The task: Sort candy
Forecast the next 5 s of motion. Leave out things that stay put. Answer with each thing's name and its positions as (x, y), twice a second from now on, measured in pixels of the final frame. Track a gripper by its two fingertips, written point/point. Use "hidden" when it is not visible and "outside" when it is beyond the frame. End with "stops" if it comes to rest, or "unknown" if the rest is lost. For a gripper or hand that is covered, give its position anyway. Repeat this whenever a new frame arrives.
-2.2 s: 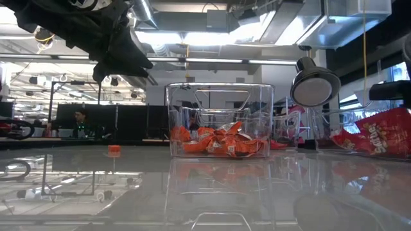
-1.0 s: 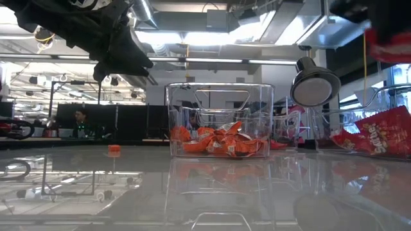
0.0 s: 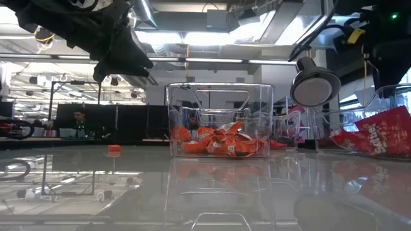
robot's left gripper: (148, 74)/(152, 67) (130, 105)/(142, 95) (111, 136)/(125, 134) (110, 151)/(123, 153) (114, 153)/(119, 154) (171, 77)/(175, 73) (196, 88)/(200, 84) (167, 84)/(174, 75) (145, 88)/(152, 81) (149, 85)/(155, 78) (149, 85)/(155, 78)
robot's right gripper: (384, 96)/(380, 91) (357, 97)/(355, 93) (350, 96)/(350, 92) (349, 96)/(349, 92) (347, 95)/(347, 92) (345, 95)/(345, 91) (340, 94)/(340, 90) (341, 82)/(338, 85) outside outside outside

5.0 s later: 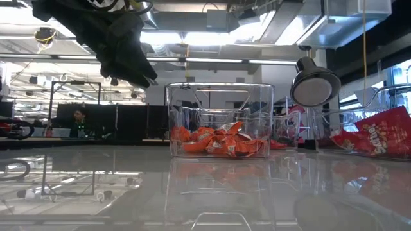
red Skittles packet: hidden hidden hidden (380, 53) (377, 77) (361, 114) (348, 133) stops
robot's left gripper: (149, 85)/(155, 78) (149, 85)/(155, 77) (149, 85)/(156, 77) (149, 85)/(156, 77) (152, 82)/(159, 73) (153, 81)/(161, 71) stops
robot's right gripper: outside outside outside (394, 38)/(392, 40) (358, 80)/(358, 80) (364, 98)/(364, 97) (373, 83)/(371, 88) outside outside outside outside

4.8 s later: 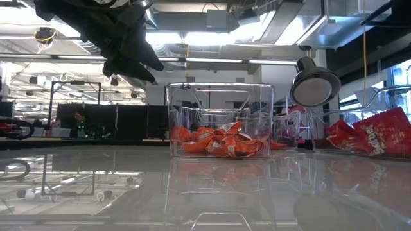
red Skittles packet: hidden hidden hidden (378, 35) (373, 74) (383, 126) (384, 125) stops
robot's right gripper: outside outside outside outside (366, 49)/(367, 50) (380, 67)/(383, 68) outside outside outside outside outside

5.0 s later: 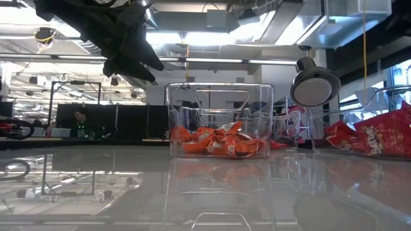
red Skittles packet: hidden (383, 68) (366, 108) (356, 133) stops
red Skittles packet: hidden hidden hidden hidden hidden hidden hidden hidden (383, 46) (380, 64) (376, 93)
robot's right gripper: outside (371, 68)/(371, 68) (370, 77)/(370, 76) outside/(408, 38) outside outside outside outside (396, 42)/(395, 43) (370, 60)/(370, 60) (370, 64)/(371, 65)

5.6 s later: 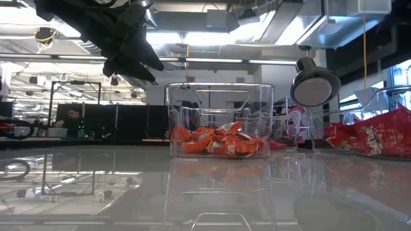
red Skittles packet: (344, 135) (347, 129) (349, 124) (346, 134) (344, 139) stops
red Skittles packet: (356, 133) (358, 129) (360, 125) (359, 132) (358, 136) stops
red Skittles packet: (371, 128) (374, 123) (376, 118) (373, 125) (371, 128) stops
red Skittles packet: hidden hidden hidden hidden hidden hidden hidden (387, 49) (376, 80) (368, 106) (373, 115)
robot's right gripper: outside/(403, 52) outside outside outside outside outside outside (393, 53)/(392, 53) (355, 78)/(356, 77) (368, 92)/(370, 89) (370, 30)/(358, 49)

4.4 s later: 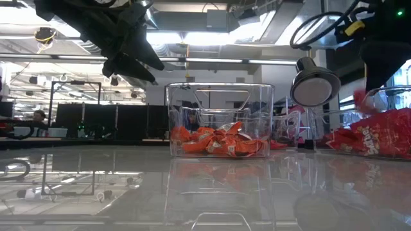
red Skittles packet: (367, 105) (372, 113) (375, 118) stops
robot's right gripper: (368, 93)/(370, 91) (356, 54)/(354, 63) outside outside outside outside outside outside outside outside outside

